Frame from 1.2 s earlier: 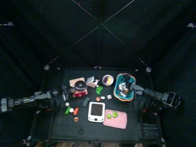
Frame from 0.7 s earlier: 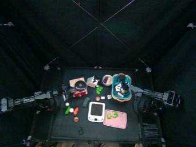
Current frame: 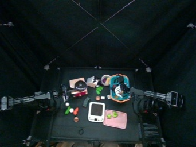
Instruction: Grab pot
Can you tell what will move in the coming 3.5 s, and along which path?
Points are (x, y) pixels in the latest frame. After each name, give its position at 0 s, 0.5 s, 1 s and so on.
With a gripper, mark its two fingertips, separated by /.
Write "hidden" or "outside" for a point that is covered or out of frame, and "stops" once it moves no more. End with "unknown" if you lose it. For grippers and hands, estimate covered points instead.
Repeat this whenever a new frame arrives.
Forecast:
teal and orange basket: (120, 88) (120, 88) (121, 88) (124, 88) stops
right gripper: (113, 92)/(114, 88) (109, 94)/(109, 90) (107, 95)/(107, 90) (107, 93)/(107, 88) (106, 87)/(107, 83) (104, 82)/(106, 78) (104, 81)/(106, 77) (104, 81)/(107, 77)

